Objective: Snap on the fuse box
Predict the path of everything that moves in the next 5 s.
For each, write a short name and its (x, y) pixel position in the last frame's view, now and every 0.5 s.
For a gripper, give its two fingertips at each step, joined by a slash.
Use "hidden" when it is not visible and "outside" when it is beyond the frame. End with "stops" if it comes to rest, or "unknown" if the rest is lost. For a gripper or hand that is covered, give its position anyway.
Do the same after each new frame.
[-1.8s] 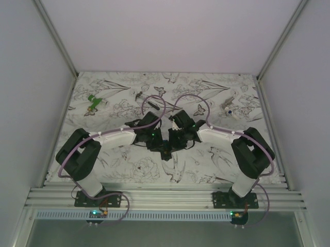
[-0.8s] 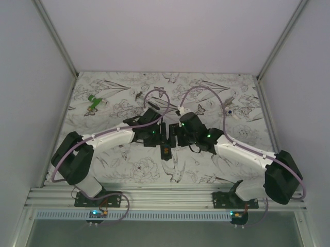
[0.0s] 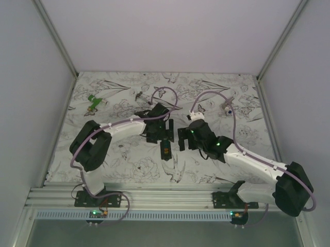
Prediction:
black fuse box: (166, 150) (173, 152) stops
robot's left gripper: (158, 143)/(174, 141) (177, 143)/(191, 145) (160, 139)/(169, 138) (156, 154)/(162, 151) (162, 156)/(166, 154) stops
robot's right gripper: (179, 142)/(196, 138) (184, 144)/(201, 140) (177, 149)/(183, 147) (172, 150)/(173, 150) (171, 152)/(171, 152) stops

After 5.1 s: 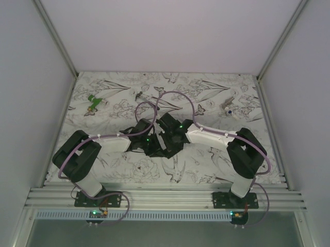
robot's left gripper: (163, 155)/(165, 154) (162, 156)/(164, 155) (161, 154)/(164, 152) (163, 146)/(167, 145) (165, 151)/(169, 151) (165, 151)/(169, 152) (164, 150)/(169, 151) (164, 147)/(169, 148) (164, 150)/(168, 150) (163, 151)/(167, 152) (158, 143)/(169, 144)
robot's right gripper: (170, 151)/(170, 151) (169, 151)/(169, 151) (166, 154)/(172, 151) (171, 155)/(178, 155) (170, 151)/(175, 152) (171, 151)/(174, 152) (171, 150)/(173, 151) (170, 150)/(172, 151) (170, 150)/(171, 151) (169, 150)/(171, 150) (183, 133)/(194, 133)

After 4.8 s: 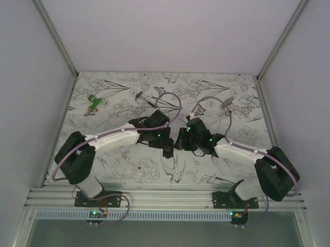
black fuse box: (168, 148) (168, 148) (168, 148) (162, 147) (159, 147) stops
robot's left gripper: (161, 147)/(168, 148) (156, 146)/(172, 149) (156, 149)/(173, 153) (142, 149)/(160, 153) (133, 147)/(151, 148) (127, 151)/(145, 149) (129, 151)/(147, 148) (130, 152)/(147, 149) (130, 153)/(147, 150) (130, 154)/(147, 150) (134, 152)/(150, 148)
robot's right gripper: (174, 146)/(181, 146) (191, 132)/(201, 130) (192, 131)/(202, 129) (191, 131)/(201, 128) (190, 130)/(199, 127) (192, 133)/(197, 132) (193, 139)/(196, 138) (191, 132)/(199, 131) (189, 132)/(197, 130) stops

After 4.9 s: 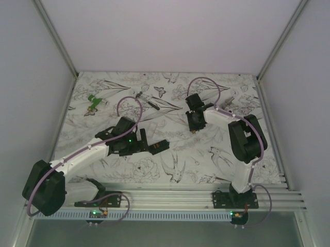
small yellow fuse: (194, 132) (184, 129) (174, 127) (167, 126) (164, 126) (161, 128) (159, 133) (162, 138) (162, 138) (162, 138) hidden
robot's left gripper: (132, 153)/(149, 149) (143, 147)/(158, 144) (157, 137)/(166, 136) (165, 129)/(170, 129) (167, 128)/(167, 128) (157, 128)/(157, 128) (159, 136)/(160, 136) (162, 141)/(162, 141) (162, 142)/(162, 142) (161, 140)/(162, 141) (144, 142)/(147, 143)
robot's right gripper: (192, 131)/(195, 130) (187, 130)/(190, 130) (173, 123)/(176, 123) (167, 123)/(169, 124) (166, 124)/(167, 124) (169, 120)/(174, 120) (167, 129)/(168, 124) (163, 138)/(163, 132) (163, 140)/(162, 136) (162, 139)/(162, 139) (163, 133)/(163, 133)

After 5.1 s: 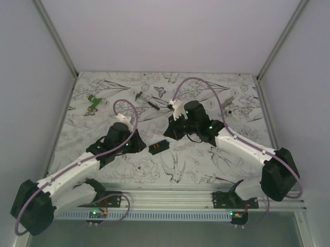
robot's left gripper: (142, 145)/(145, 145) (145, 151)/(147, 151) (154, 150)/(156, 150) (143, 149)/(150, 147) (125, 147)/(137, 141) (121, 149)/(135, 142) stops
robot's right gripper: (165, 134)/(165, 134) (164, 136)/(164, 136) (164, 138)/(164, 138) (158, 144)/(158, 144) (158, 145)/(158, 145) (158, 145)/(158, 145) (159, 145)/(159, 145) (159, 144)/(159, 144) (168, 148)/(168, 148) (169, 149)/(170, 148) (169, 153)/(172, 151)

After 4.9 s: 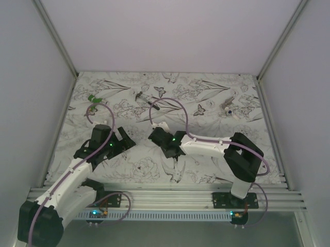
black fuse box: hidden hidden hidden hidden hidden (173, 146) (170, 150) (168, 151) (168, 152) (164, 151) (163, 150)
robot's left gripper: (120, 151)/(134, 143) (121, 152)/(135, 144) (121, 153)/(135, 144) (121, 153)/(135, 144) (121, 153)/(135, 144) (121, 153)/(135, 144) (122, 153)/(136, 145) (132, 152)/(145, 147) (146, 151)/(156, 149) (151, 153)/(158, 151) (156, 154)/(161, 153)
robot's right gripper: (169, 153)/(172, 151) (169, 151)/(172, 150) (171, 151)/(172, 150) (172, 152)/(172, 152) (173, 153)/(173, 153) (168, 149)/(168, 149) (165, 152)/(165, 152) (164, 157)/(170, 152) (170, 150)/(178, 149) (159, 144)/(167, 143) (165, 153)/(170, 152)

